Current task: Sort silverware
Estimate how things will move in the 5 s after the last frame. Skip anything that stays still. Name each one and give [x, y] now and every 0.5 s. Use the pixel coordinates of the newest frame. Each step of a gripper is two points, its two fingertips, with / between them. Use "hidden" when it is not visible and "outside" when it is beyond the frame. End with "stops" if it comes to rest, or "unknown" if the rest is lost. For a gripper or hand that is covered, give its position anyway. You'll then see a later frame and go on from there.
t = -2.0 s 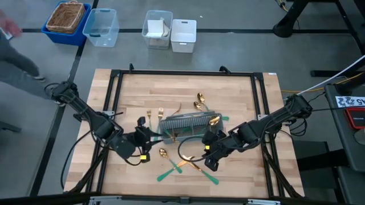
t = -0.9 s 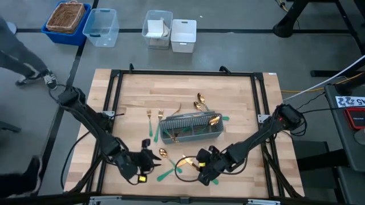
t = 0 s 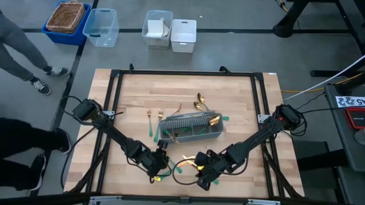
gold spoon with green handle: [171, 161] [171, 161] [170, 161] [170, 160] [171, 160] [174, 161] [179, 155] [179, 147] [179, 142] stops
robot's left gripper: [170, 158]/[169, 161] [170, 158]/[169, 161] [168, 155]/[167, 158] [166, 157]/[165, 158] [166, 159]/[166, 159] [168, 160]/[168, 160] [175, 157]/[175, 157] [183, 144]/[183, 144] stops
robot's right gripper: [196, 176]/[198, 171] [196, 181]/[197, 176] [199, 176]/[200, 171] [200, 172]/[201, 166] [201, 169]/[201, 163] [204, 164]/[205, 158] [207, 152]/[208, 146] [203, 141]/[204, 134] [197, 133]/[197, 126] [195, 135]/[194, 128] [192, 137]/[191, 131]

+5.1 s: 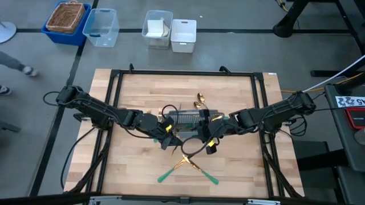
gold spoon with green handle: [179, 142] [180, 142] [188, 134] [198, 119] [206, 109] [204, 107] [201, 105] [197, 108] [197, 108] [196, 112] [194, 121]
robot's left gripper: [183, 144]/[183, 144] [183, 143]/[184, 144] [188, 137]/[188, 138] [187, 122]/[187, 123] [188, 109]/[188, 110] [188, 99]/[189, 105] [188, 98]/[189, 104] [188, 97]/[189, 103] [189, 101]/[189, 101] [188, 106]/[188, 106] [186, 113]/[186, 113]
robot's right gripper: [192, 137]/[191, 131] [192, 139]/[192, 138] [197, 137]/[197, 137] [213, 119]/[213, 119] [220, 114]/[220, 113] [218, 111]/[218, 111] [213, 111]/[213, 111] [208, 113]/[208, 113] [207, 112]/[207, 112] [206, 119]/[207, 116] [208, 119]/[209, 115]

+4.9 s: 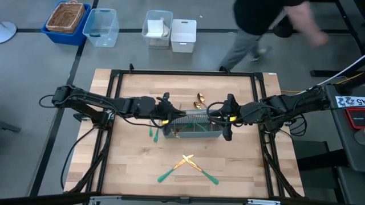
robot's left gripper: [186, 114]/[186, 114] [190, 117]/[190, 117] [192, 119]/[192, 121] [191, 117]/[191, 121] [178, 127]/[179, 130] [162, 160]/[161, 164] [164, 162]/[163, 165] [166, 162]/[165, 165] [177, 167]/[176, 170] [177, 167]/[176, 170] [171, 165]/[171, 169]
robot's right gripper: [208, 119]/[209, 115] [208, 119]/[209, 115] [208, 119]/[209, 115] [208, 125]/[209, 121] [202, 143]/[202, 139] [197, 159]/[198, 156] [193, 166]/[194, 162] [191, 162]/[193, 159] stops

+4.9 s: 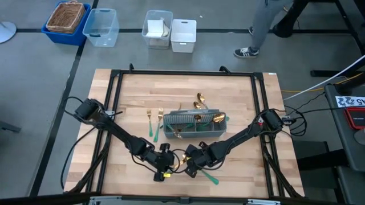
robot's left gripper: [173, 165]/[173, 168] [158, 171]/[158, 174] [153, 166]/[154, 170] [152, 164]/[153, 168] [153, 163]/[153, 167] [155, 159]/[156, 162] [167, 157]/[167, 160] [171, 156]/[172, 160] [180, 159]/[180, 162] [181, 164]/[181, 168] [182, 162]/[182, 165]
robot's right gripper: [189, 162]/[191, 159] [189, 164]/[191, 161] [189, 162]/[191, 159] [190, 164]/[191, 161] [190, 164]/[191, 161] [190, 163]/[190, 163] [187, 165]/[187, 164] [188, 165]/[189, 165] [204, 181]/[204, 181] [206, 185]/[209, 180] [207, 184]/[211, 178]

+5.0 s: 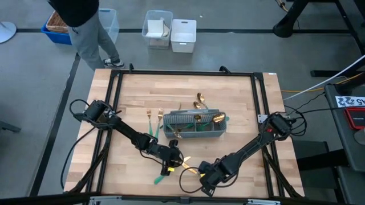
robot's right gripper: [207, 184]/[211, 178] [210, 186]/[214, 181] [212, 188]/[215, 184] [211, 187]/[214, 184] [207, 185]/[210, 183] [201, 187]/[204, 184] [204, 190]/[207, 187] [200, 193]/[204, 191] [196, 191]/[199, 190] [198, 190]/[201, 189] [201, 189]/[205, 187]

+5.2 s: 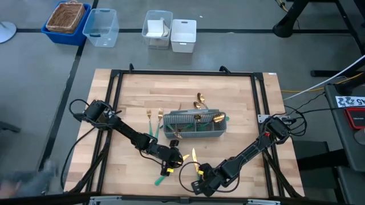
robot's left gripper: [183, 162]/[182, 165] [183, 162]/[182, 165] [183, 162]/[182, 165] [183, 162]/[182, 165] [182, 162]/[182, 165] [181, 161]/[180, 164] [181, 161]/[180, 164] [181, 161]/[180, 164] [181, 161]/[180, 164] [182, 160]/[181, 163] [177, 157]/[176, 160]
robot's right gripper: [200, 189]/[203, 188] [199, 187]/[202, 186] [199, 186]/[203, 185] [196, 183]/[200, 182] [195, 178]/[199, 177] [195, 173]/[197, 172] [193, 171]/[197, 170] [196, 172]/[201, 171] [197, 176]/[200, 174] [199, 174]/[199, 173] [197, 173]/[198, 172]

